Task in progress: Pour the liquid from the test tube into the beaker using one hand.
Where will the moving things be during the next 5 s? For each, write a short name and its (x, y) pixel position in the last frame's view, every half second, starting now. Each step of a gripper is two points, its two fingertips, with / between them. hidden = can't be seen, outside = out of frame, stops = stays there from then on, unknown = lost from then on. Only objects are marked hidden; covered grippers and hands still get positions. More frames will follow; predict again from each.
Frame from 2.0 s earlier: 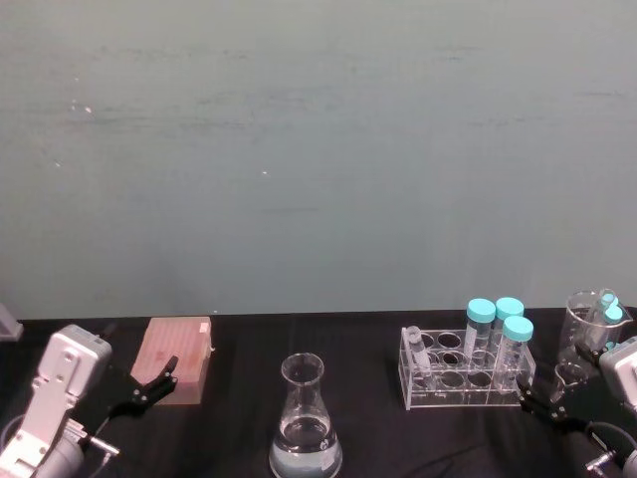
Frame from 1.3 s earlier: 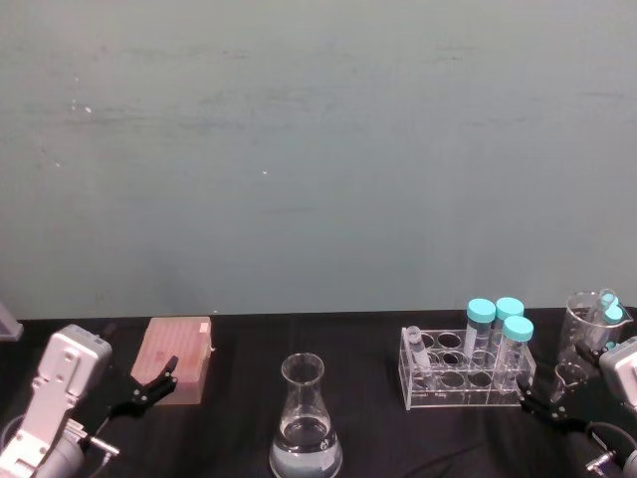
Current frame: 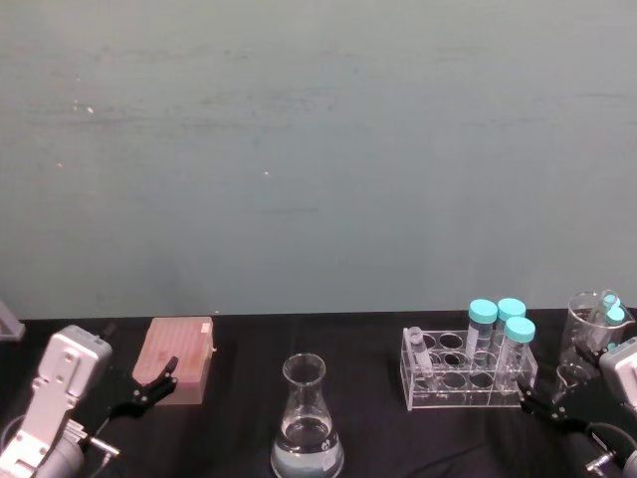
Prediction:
right gripper: (519, 378)/(576, 344) (519, 378)/(575, 344) (504, 381)/(558, 344) (441, 383)/(491, 337) (409, 373)/(457, 325) (399, 370)/(446, 324) (390, 364)/(437, 321) (385, 364)/(430, 321) (381, 364)/(426, 321) (385, 359)/(421, 325) (393, 352)/(416, 331)

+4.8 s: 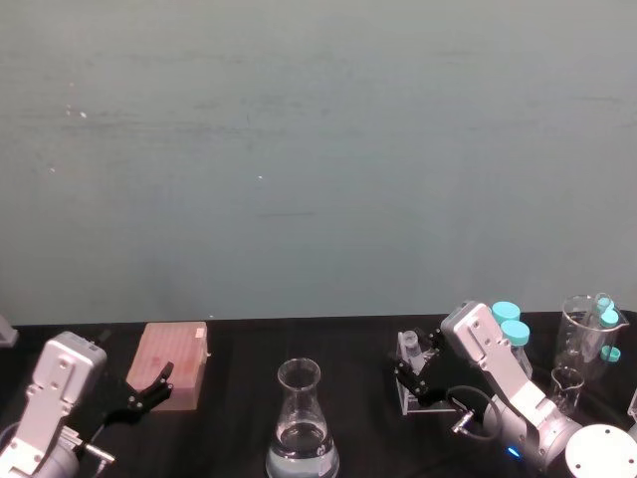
clear uncapped test tube: (422, 358) (419, 359) (419, 359) (426, 357) (424, 347) (423, 338) (399, 320) (366, 319) (359, 321) (359, 318) (356, 316)
right gripper: (391, 354)/(416, 330) (395, 349)/(415, 332) (400, 345)/(416, 334) (407, 342)/(424, 331) (405, 332)/(422, 319) (403, 321)/(420, 307) (376, 305)/(393, 287) (336, 313)/(349, 292) (326, 327)/(334, 303) (329, 330)/(333, 306) (328, 332)/(330, 308)

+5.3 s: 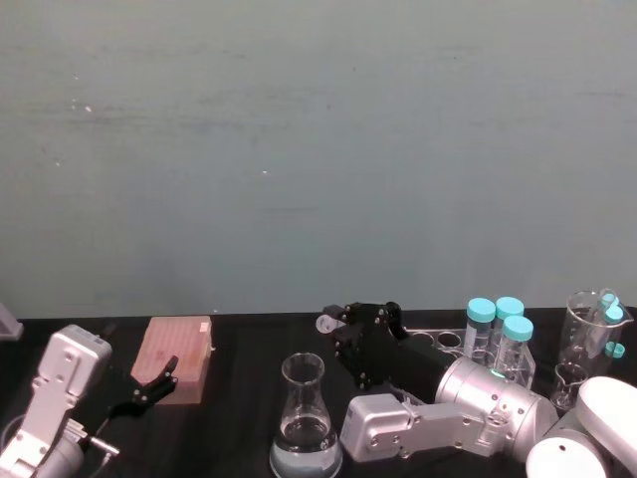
right gripper: (327, 333)/(327, 309) (325, 334)/(324, 311) (322, 336)/(321, 313) (322, 337)/(319, 314) (325, 337)/(321, 315) (324, 339)/(319, 319) (323, 345)/(316, 325) stops

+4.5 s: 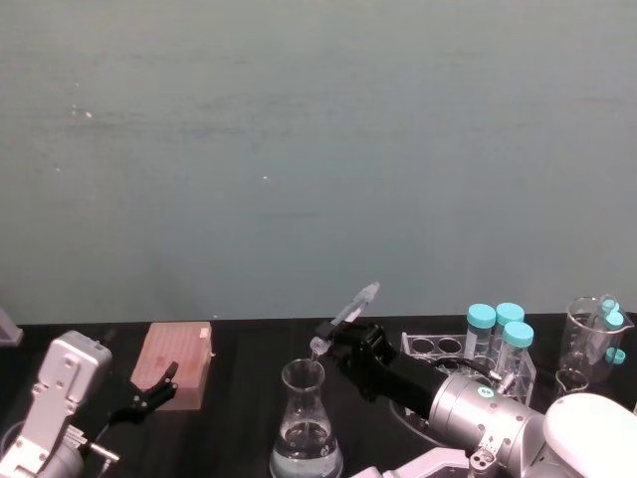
clear uncapped test tube: (346, 317) (343, 317) (341, 318) (364, 317) (404, 317) (435, 318) (431, 324) (425, 330) (423, 341) (422, 348) (419, 351)
right gripper: (329, 348)/(320, 329) (326, 346)/(317, 327) (322, 345)/(315, 325) (346, 331)/(347, 314) (389, 309)/(400, 295) (422, 293)/(442, 282) (418, 299)/(438, 288) (413, 304)/(432, 294) (412, 315)/(431, 307) (411, 323)/(432, 316) (406, 325)/(428, 316)

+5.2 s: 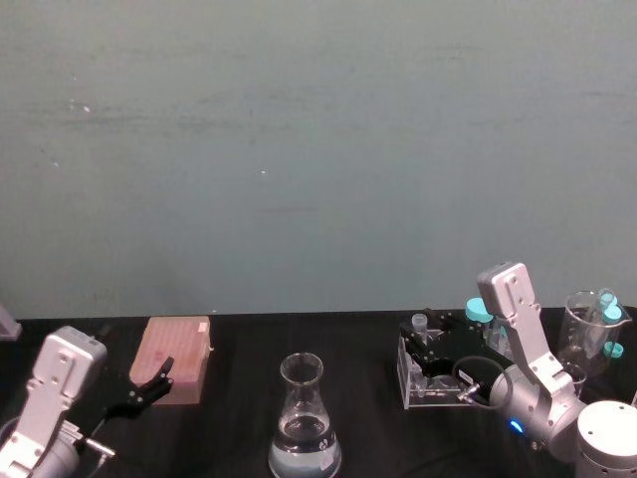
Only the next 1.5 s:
right gripper: (403, 325)/(427, 311) (393, 331)/(436, 305) stops

